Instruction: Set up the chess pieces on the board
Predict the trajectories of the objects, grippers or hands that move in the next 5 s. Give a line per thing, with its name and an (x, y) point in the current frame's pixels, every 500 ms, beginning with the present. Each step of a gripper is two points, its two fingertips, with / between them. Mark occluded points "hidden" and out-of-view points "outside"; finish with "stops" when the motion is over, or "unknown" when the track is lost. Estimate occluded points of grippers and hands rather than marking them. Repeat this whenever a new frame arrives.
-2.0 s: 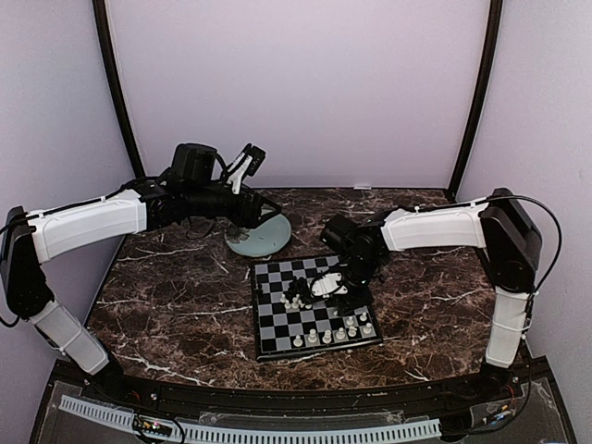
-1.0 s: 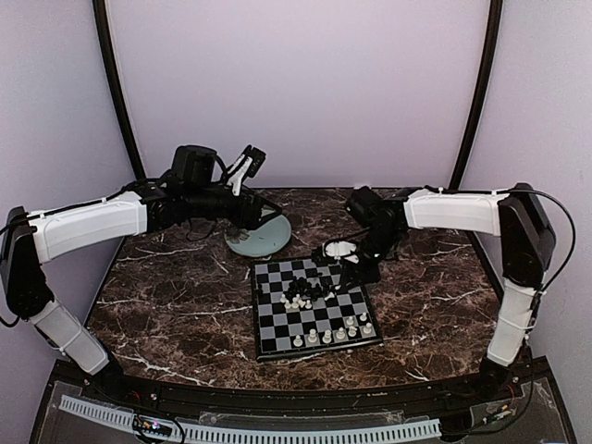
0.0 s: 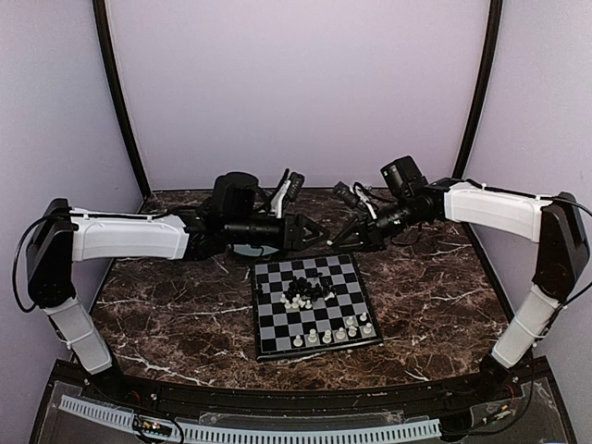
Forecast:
white pawn: (330, 242) (332, 241) (333, 240) (334, 239) (335, 238) (337, 250) (341, 279) (343, 303) (340, 314) (337, 322) (337, 324)
robot's left gripper: (318, 232)/(328, 233) (324, 235)/(332, 236) (328, 234)/(334, 234) (328, 236)/(333, 236) (331, 237)/(333, 237) (329, 234)/(331, 234) (338, 262)/(340, 263) (343, 297)/(344, 299) (339, 311)/(340, 312) (337, 317)/(338, 319) (337, 318)/(340, 323)
robot's right gripper: (334, 247)/(334, 244) (334, 245)/(334, 242) (335, 243)/(335, 240) (336, 241)/(336, 238) (336, 242)/(336, 239) (352, 237)/(351, 229) (368, 230)/(370, 221) stops

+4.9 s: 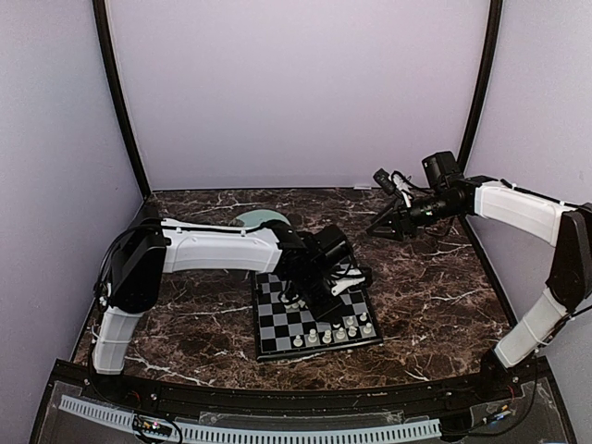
robot's left gripper: (336, 319)/(338, 323) (339, 307)/(346, 317) (307, 219)/(317, 229) (268, 226)/(280, 231) (265, 207)/(277, 211) stops
robot's right gripper: (368, 232)/(372, 223) (368, 232)/(373, 223) (361, 254)/(361, 245) (340, 297)/(338, 287) (340, 301)/(338, 290) (336, 303)/(333, 291) (334, 303)/(331, 289) (333, 304)/(330, 292) (333, 303)/(331, 294) (336, 305)/(334, 296) (337, 295)/(337, 289)

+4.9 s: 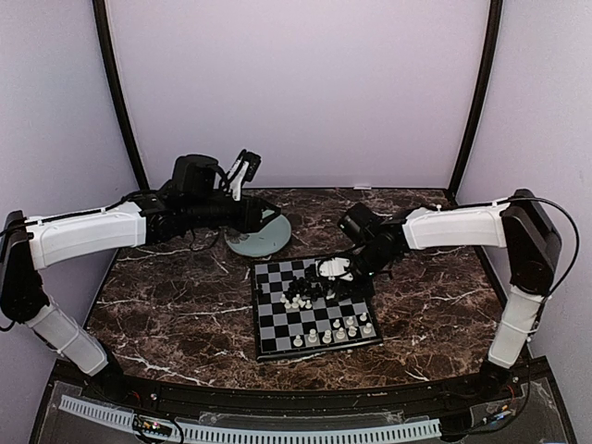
white pawn: (330, 296) (333, 240) (323, 235) (313, 230) (309, 234) (317, 251) (329, 271) (325, 311) (322, 324) stops
robot's left gripper: (266, 207)/(279, 211) (280, 211)/(290, 216) (298, 225)/(303, 227) (302, 232)/(307, 233) (303, 233)/(306, 233) (304, 234)/(305, 234) (326, 264)/(327, 266) (324, 307)/(325, 309) (325, 317)/(326, 319) (324, 321)/(325, 323) (324, 320)/(326, 326)
robot's right gripper: (337, 298)/(336, 292) (337, 245)/(338, 240) (325, 234)/(326, 230) (314, 235)/(314, 231) (310, 239)/(310, 235) (310, 243)/(309, 236) (363, 249)/(365, 240) (366, 256)/(370, 246) stops

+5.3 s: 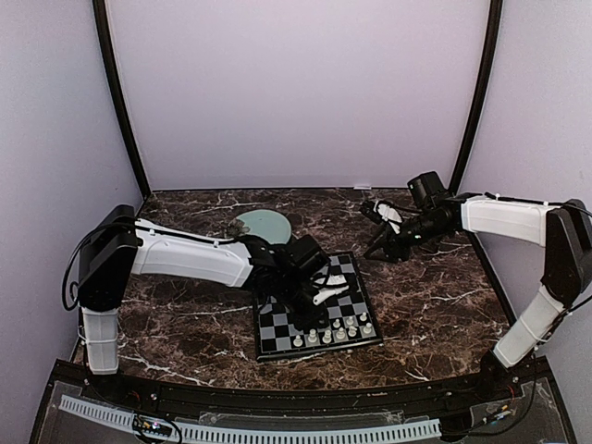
white pawn: hidden hidden (308, 305) (308, 305) (308, 305) (308, 305) (308, 305) (309, 307) (309, 314) (307, 325) (307, 325)
robot's left gripper: (324, 319)/(327, 326) (314, 276)/(322, 292) (274, 230)/(287, 237) (249, 221)/(268, 222) (244, 212)/(263, 212) stops
robot's right gripper: (366, 256)/(369, 245) (365, 248)/(369, 237) (323, 284)/(322, 274) (308, 301)/(307, 291) (310, 306)/(309, 296) (309, 306)/(307, 299) (309, 306)/(308, 299) (307, 307)/(307, 303) (310, 316)/(309, 312) (309, 326)/(307, 322) (308, 326)/(307, 321)

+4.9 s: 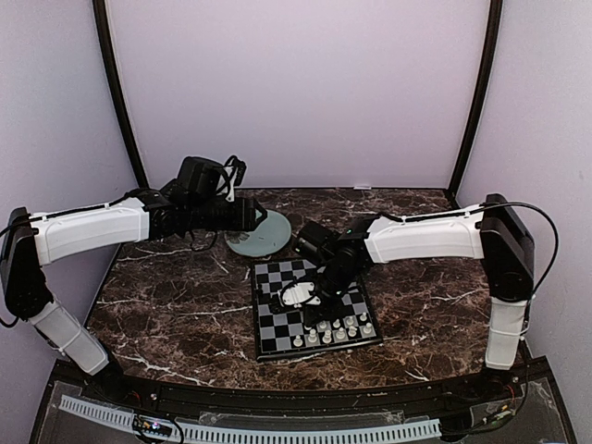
white knight: hidden hidden (301, 302) (301, 302) (301, 302) (302, 299) (306, 266) (307, 227) (303, 218) (297, 229) (295, 230)
robot's left gripper: (247, 214)/(265, 214) (247, 214)/(265, 214) (246, 213)/(264, 213) (246, 213)/(264, 213) (246, 213)/(264, 213) (246, 213)/(264, 213) (261, 210)/(275, 213) (294, 217)/(296, 220) (297, 224)/(299, 223) stops
robot's right gripper: (309, 326)/(307, 321) (309, 325)/(307, 319) (304, 302)/(302, 295) (305, 309)/(304, 299) (301, 309)/(301, 299) (308, 307)/(308, 301) (311, 275)/(312, 269) (312, 232)/(313, 227) (307, 226)/(307, 222) (299, 238)/(298, 233) (298, 236)/(297, 232)

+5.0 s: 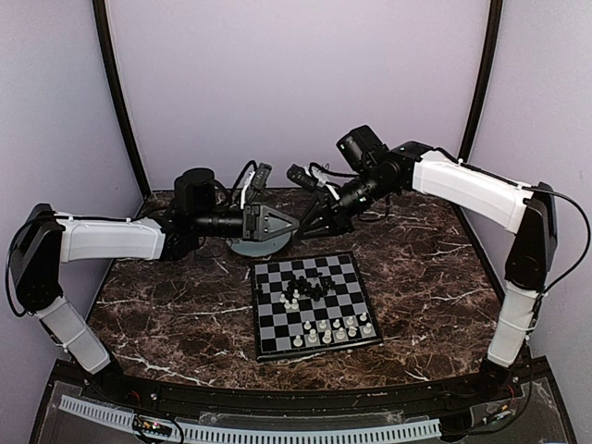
white knight: (295, 230) (295, 229) (300, 237) (313, 278) hidden hidden hidden hidden hidden hidden (283, 342)
robot's left gripper: (297, 225)/(298, 225) (296, 223)/(297, 223) (303, 221)/(305, 222) (311, 280)/(313, 283) (293, 321)/(294, 323) (287, 332)/(288, 334) (287, 336)/(288, 339) (288, 335)/(290, 339) (280, 328)/(286, 339) (272, 266)/(280, 272) (292, 286)/(300, 292)
robot's right gripper: (298, 236)/(297, 232) (299, 237)/(298, 230) (343, 241)/(344, 229) (364, 263)/(368, 250) stops

